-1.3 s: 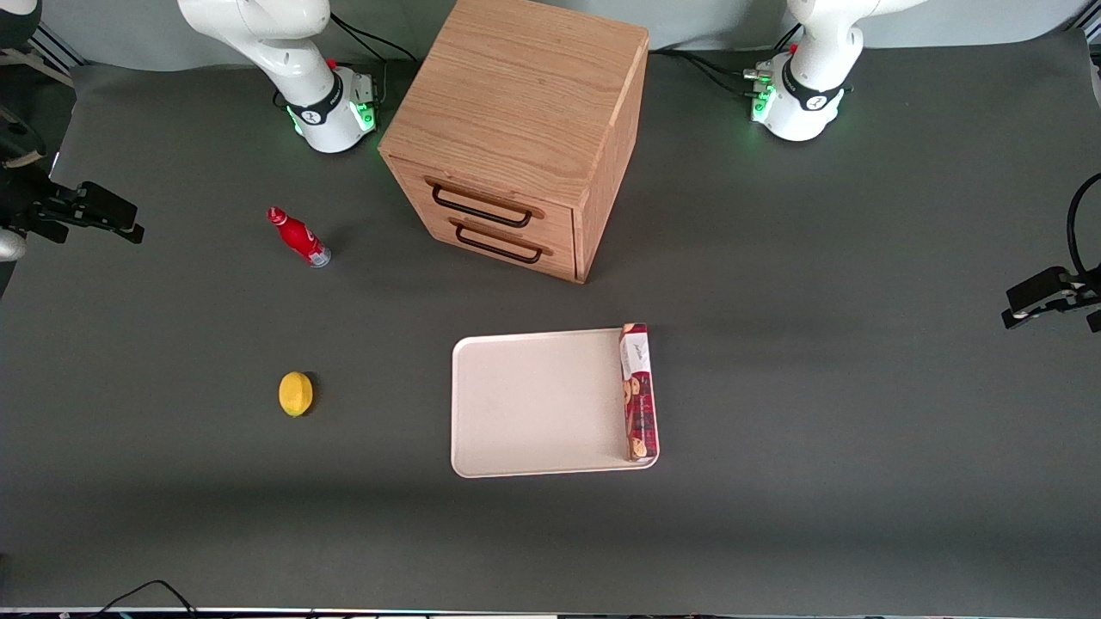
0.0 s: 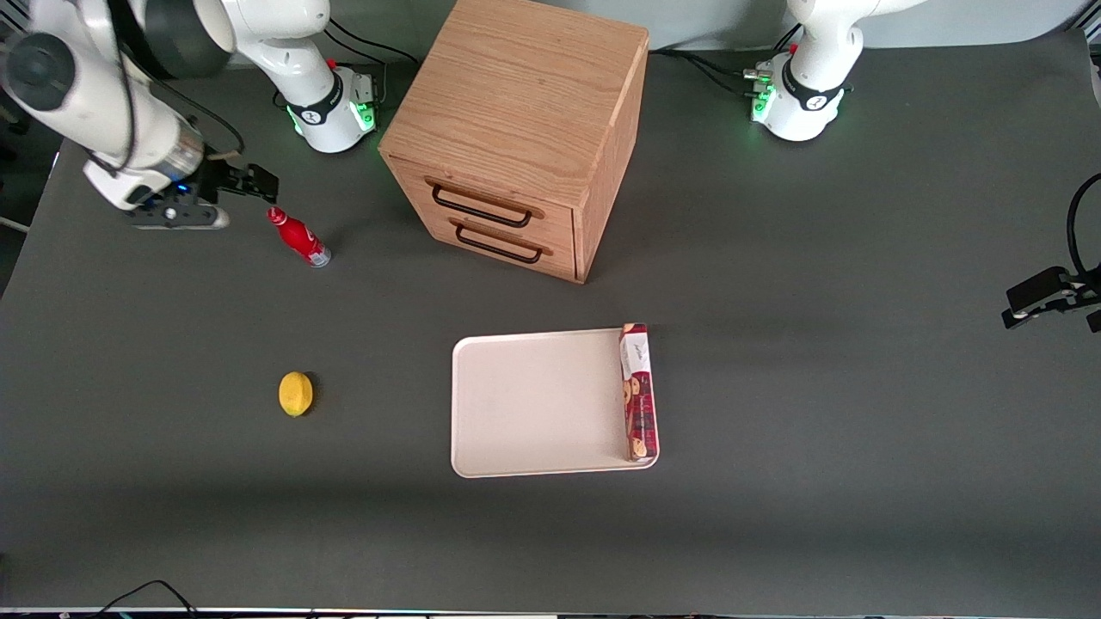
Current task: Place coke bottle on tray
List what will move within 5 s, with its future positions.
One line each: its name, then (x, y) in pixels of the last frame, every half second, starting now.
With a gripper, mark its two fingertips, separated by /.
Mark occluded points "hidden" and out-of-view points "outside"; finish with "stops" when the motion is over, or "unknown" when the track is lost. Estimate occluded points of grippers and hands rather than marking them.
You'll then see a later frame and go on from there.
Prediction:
red coke bottle: (301, 239) (301, 239) (301, 239) (300, 239) (269, 243) (245, 249) (347, 307) (439, 362) (466, 376) stops
gripper: (219, 199)/(273, 199) (260, 216)/(305, 217) (270, 218)/(307, 218) (281, 219)/(297, 220) (267, 220)/(283, 220) (198, 214)/(219, 213) (324, 284)/(343, 287) (432, 347)/(448, 353) (444, 364)/(460, 370) (404, 345)/(454, 364) (226, 221)/(298, 229)

